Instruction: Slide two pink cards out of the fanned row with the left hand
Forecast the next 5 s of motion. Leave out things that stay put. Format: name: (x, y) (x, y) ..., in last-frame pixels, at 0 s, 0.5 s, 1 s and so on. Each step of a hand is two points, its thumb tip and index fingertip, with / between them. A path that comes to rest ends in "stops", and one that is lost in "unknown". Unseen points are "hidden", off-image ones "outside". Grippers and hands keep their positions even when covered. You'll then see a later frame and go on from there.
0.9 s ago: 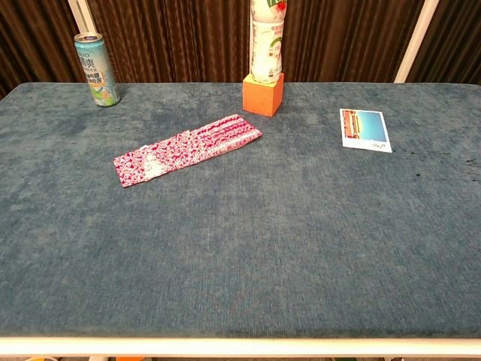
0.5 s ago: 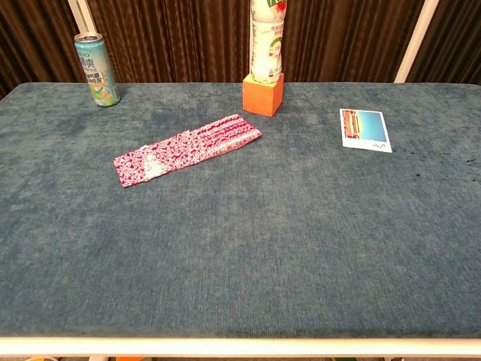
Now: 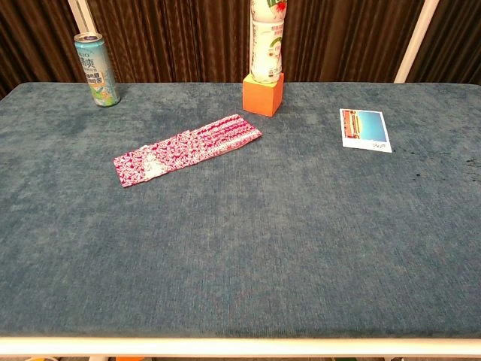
pink patterned card: (132, 168) (132, 168) (132, 168) (132, 168) (132, 168) (129, 166) (125, 164) (109, 158) (102, 156) (101, 156) (97, 154)
left robot hand: outside outside (23, 185)/(76, 160) (88, 178)/(127, 159) (109, 182)/(142, 165) (97, 177)/(129, 161) (93, 176)/(124, 164) (79, 169)/(109, 158) (63, 159)/(91, 147) (67, 158)/(95, 145) (77, 166)/(107, 154)

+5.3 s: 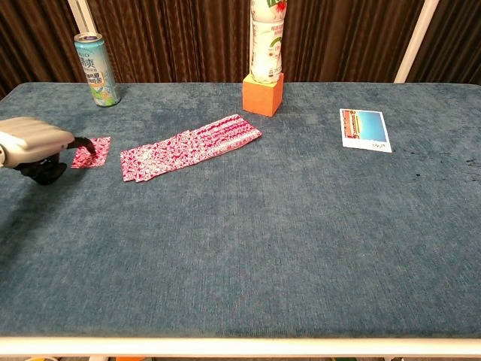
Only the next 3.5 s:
pink patterned card: (91, 153) (82, 147) stops
pink patterned card: (138, 164) (138, 164) (137, 164) (137, 165) (135, 182) (139, 213) (141, 242) (141, 244)
pink patterned card: (147, 163) (147, 163) (147, 163) (147, 163) (146, 171) stops
left robot hand: (65, 165)/(95, 156) (59, 153)/(85, 141) (100, 163)/(130, 150) (105, 174)/(136, 162) (103, 195)/(137, 181) (100, 226)/(140, 210) (93, 237)/(139, 217) (83, 165)/(128, 140)

